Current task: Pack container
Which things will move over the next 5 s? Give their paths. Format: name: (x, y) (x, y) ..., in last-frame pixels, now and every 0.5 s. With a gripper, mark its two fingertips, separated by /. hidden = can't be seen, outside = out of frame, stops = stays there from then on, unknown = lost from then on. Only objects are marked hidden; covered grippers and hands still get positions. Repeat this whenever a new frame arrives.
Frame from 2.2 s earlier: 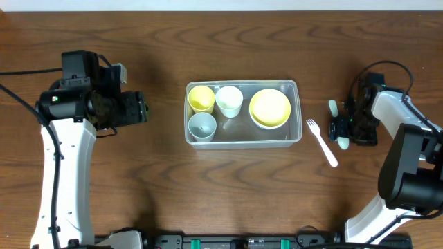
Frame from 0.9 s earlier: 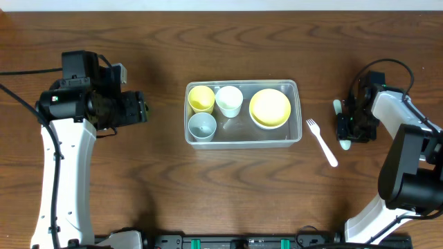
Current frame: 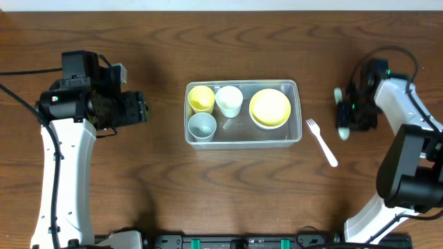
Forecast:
mint green spoon: (341, 115) (281, 74) (244, 114) (250, 130) (252, 136) stops
robot's right gripper: (338, 125)/(347, 127) (286, 94)/(294, 87) (259, 133)/(263, 124) (257, 138)/(263, 125) (254, 101)/(270, 89) (310, 86)/(343, 83) (310, 124)/(336, 115) (303, 137)/(325, 127) (302, 135)/(323, 125) (302, 136)/(322, 126) (307, 135)/(325, 127)

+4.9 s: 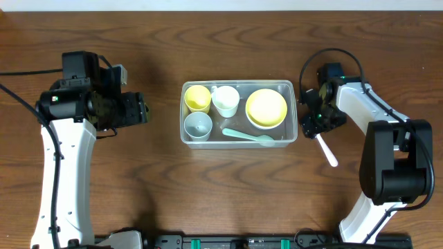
white plastic fork: (322, 142) (322, 142) (322, 142) (324, 141) (323, 138) (310, 79) (288, 93) (266, 119) (244, 144) stops
robot's left gripper: (122, 117)/(147, 111) (122, 117)/(148, 111) (122, 117)/(148, 111) (122, 117)/(147, 111) (122, 117)/(147, 111) (122, 117)/(147, 111) (122, 117)/(147, 111) (122, 117)/(147, 111) (122, 113)/(152, 108) (123, 78)/(161, 79) (120, 93)/(159, 93)
robot's right gripper: (306, 135)/(325, 127) (311, 134)/(323, 129) (312, 133)/(322, 129) (314, 131)/(320, 129) (313, 128)/(319, 125) (306, 60)/(314, 56) (242, 110)/(244, 103) (236, 125)/(240, 111) (254, 87)/(271, 75) (320, 58)/(359, 59) (325, 66)/(366, 69)

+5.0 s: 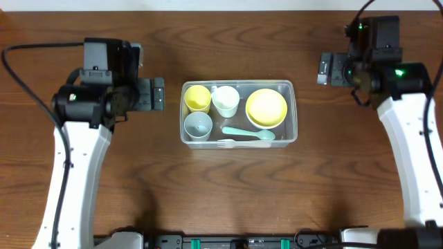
robot's left gripper: (121, 92)/(160, 92) (103, 136)/(147, 137) (108, 168)/(150, 169) (109, 170)/(151, 171) (109, 170)/(151, 171) (109, 170)/(151, 171) (109, 170)/(151, 171) (109, 170)/(151, 171) (112, 173)/(153, 175) (120, 139)/(159, 144) (120, 141)/(158, 141)
robot's right gripper: (324, 66)/(364, 68) (333, 109)/(377, 115) (332, 155)/(372, 162) (332, 157)/(372, 164) (337, 147)/(377, 152) (328, 132)/(369, 133) (322, 138)/(361, 137) stops

